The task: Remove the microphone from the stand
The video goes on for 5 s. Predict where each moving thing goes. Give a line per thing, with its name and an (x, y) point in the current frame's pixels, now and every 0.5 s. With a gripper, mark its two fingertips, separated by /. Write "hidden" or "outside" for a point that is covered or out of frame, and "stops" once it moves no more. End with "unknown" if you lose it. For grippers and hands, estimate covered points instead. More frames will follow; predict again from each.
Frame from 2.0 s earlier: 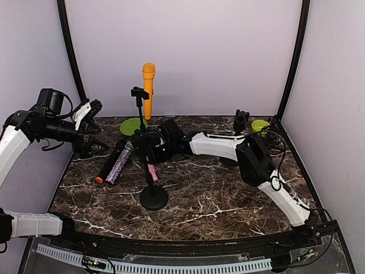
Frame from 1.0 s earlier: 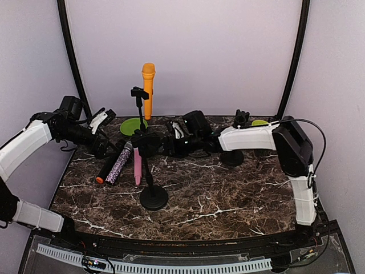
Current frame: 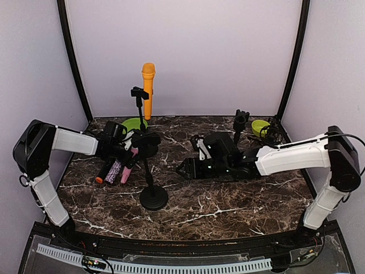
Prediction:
pink microphone: (131, 162) (122, 158) stops
glittery purple microphone: (117, 163) (110, 162) stops
black microphone with orange end: (109, 162) (101, 161) (91, 160) (83, 160) (76, 160) (69, 159) (66, 164) stops
black microphone stand: (150, 174) (150, 174) (150, 174) (150, 174) (150, 173) (150, 172) (149, 167) (144, 143) (137, 132) (132, 131) (129, 123)
robot's left gripper: (122, 147)/(137, 160) (115, 148)/(130, 159) (116, 147)/(131, 157) (109, 131)/(123, 143) (111, 142)/(121, 153) (112, 144)/(121, 155) (115, 146)/(122, 158) (125, 160)/(126, 173) (130, 160)/(131, 168) (132, 164)/(131, 166) (128, 160)/(125, 162)
robot's right gripper: (177, 171)/(190, 171) (171, 181)/(192, 173) (178, 175)/(198, 167) (148, 188)/(160, 175) (144, 178)/(152, 171) (144, 177)/(150, 171) (145, 175)/(150, 171) (135, 147)/(140, 144) (125, 139)/(131, 137) (122, 139)/(127, 137) (121, 131)/(122, 129)

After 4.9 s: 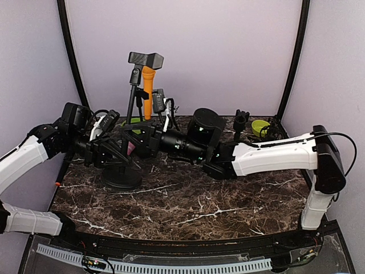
black microphone stand: (129, 124) (128, 122) (132, 122) (130, 122) (124, 125) (127, 123) (128, 124) (127, 125) (122, 139) (128, 142) (177, 140)
robot's left gripper: (129, 159)/(127, 161) (128, 158)/(126, 159) (130, 154)/(129, 156) (129, 154)/(128, 156) (123, 162)/(120, 163) (127, 157)/(125, 160) (127, 154)/(127, 157) (127, 154)/(127, 156) (125, 156)/(123, 158) (129, 149)/(121, 159) (119, 140)/(124, 151)
robot's right gripper: (120, 131)/(122, 129) (116, 133)/(124, 129) (117, 131)/(128, 129) (118, 131)/(123, 130) (113, 136)/(113, 134) (108, 137)/(122, 135) (117, 136)/(128, 134) (119, 135)/(124, 134) (116, 136)/(119, 134) (121, 139)/(124, 137) (179, 132)/(184, 131)

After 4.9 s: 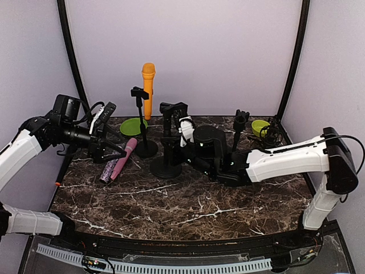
orange microphone: (148, 91) (148, 91) (148, 91) (148, 91) (148, 91) (148, 91) (148, 91) (146, 92) (144, 95) (149, 111) (152, 124)
black microphone stand: (168, 142) (200, 133) (206, 128) (206, 130) stops
black microphone stand: (143, 124) (143, 124) (143, 124) (143, 124) (143, 124) (143, 124) (143, 125) (142, 125) (141, 129) (146, 149) (148, 165)
robot's left gripper: (124, 140)/(125, 154) (111, 135)/(120, 146) (108, 133)/(117, 144) (103, 130)/(113, 140) (100, 130)/(109, 139) (99, 131)/(108, 141) (99, 130)/(108, 140) (98, 129)/(107, 140) (97, 131)/(107, 142) (100, 134)/(108, 146) (119, 124)/(116, 146)
robot's right gripper: (163, 139)/(168, 137) (196, 130)/(201, 129) (203, 124)/(208, 123) (196, 131)/(215, 129) (184, 136)/(207, 134) (146, 93)/(166, 86) (145, 104)/(159, 94) (140, 101)/(149, 94) (138, 100)/(143, 96) (146, 114)/(151, 108) (145, 135)/(149, 128)

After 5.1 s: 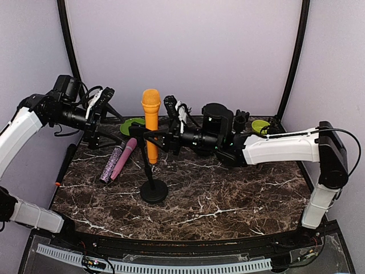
orange microphone: (152, 125) (159, 130) (163, 130) (180, 123) (197, 116) (182, 135) (134, 183) (126, 191) (116, 200) (110, 204) (102, 206)
robot's left gripper: (124, 121)/(121, 142) (139, 125)/(134, 140) (143, 126)/(138, 141) (143, 130)/(142, 134) (144, 123)/(143, 133) (134, 112)/(135, 136) (99, 108)/(107, 124) (93, 111)/(102, 128) (94, 114)/(103, 130) stops
robot's right gripper: (145, 136)/(149, 129) (146, 137)/(152, 125) (152, 124)/(156, 117) (149, 125)/(153, 118) (193, 75)/(197, 69) (186, 145)/(190, 141) (119, 182)/(126, 178) (116, 178)/(124, 177) (120, 179)/(133, 178) (113, 193)/(126, 188) (107, 216)/(117, 208)

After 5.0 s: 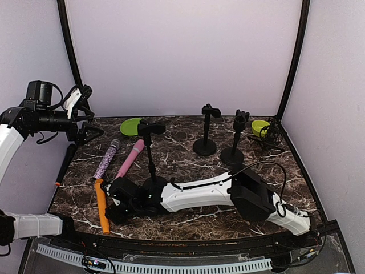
glittery purple microphone: (107, 159) (107, 159) (107, 159) (106, 159) (105, 159) (100, 156) (95, 155) (91, 155) stops
orange microphone: (102, 205) (100, 206) (109, 204) (109, 200) (108, 195) (105, 187) (108, 174) (114, 165) (115, 159) (112, 166) (105, 183)
robot's left gripper: (94, 115)/(103, 132) (93, 142)/(99, 162) (102, 185)/(95, 207) (113, 199)/(99, 215) (112, 196)/(105, 201) (108, 183)/(102, 189) (114, 154)/(109, 162) (118, 157)/(116, 166) (120, 140)/(118, 161) (120, 135)/(121, 157) (114, 156)/(116, 175)
robot's right gripper: (107, 216)/(117, 208) (114, 220)/(123, 211) (140, 215)/(150, 206) (154, 205)/(163, 200) (155, 204)/(164, 199) (157, 205)/(165, 201) (157, 205)/(165, 201) (161, 205)/(168, 202) (164, 194)/(175, 190) (151, 173)/(161, 166) (145, 169)/(152, 164)

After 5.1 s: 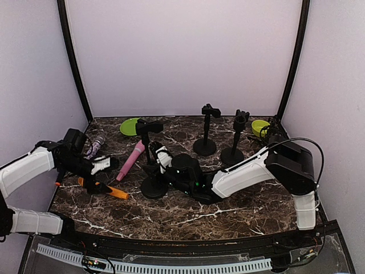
orange microphone: (103, 188) (88, 196) (85, 186) (82, 176) stops
black microphone stand: (151, 162) (151, 162) (150, 162) (150, 162) (147, 158) (137, 150) (133, 144) (133, 140) (132, 133) (131, 130) (132, 130)
robot's left gripper: (110, 172)/(111, 192) (104, 179)/(102, 199) (108, 165)/(108, 172) (110, 146)/(114, 161) (121, 153)/(123, 168) (132, 159)/(132, 169) (134, 166)/(134, 170) (133, 168)/(132, 174) (132, 166)/(132, 168) (130, 158)/(130, 161) (129, 158)/(130, 161)
robot's right gripper: (144, 167)/(151, 162) (143, 164)/(151, 159) (144, 164)/(150, 160) (145, 163)/(149, 160) (143, 163)/(147, 160) (131, 155)/(134, 152) (126, 151)/(129, 148) (125, 146)/(129, 143) (126, 142)/(138, 135) (126, 135)/(136, 133) (124, 139)/(129, 138)

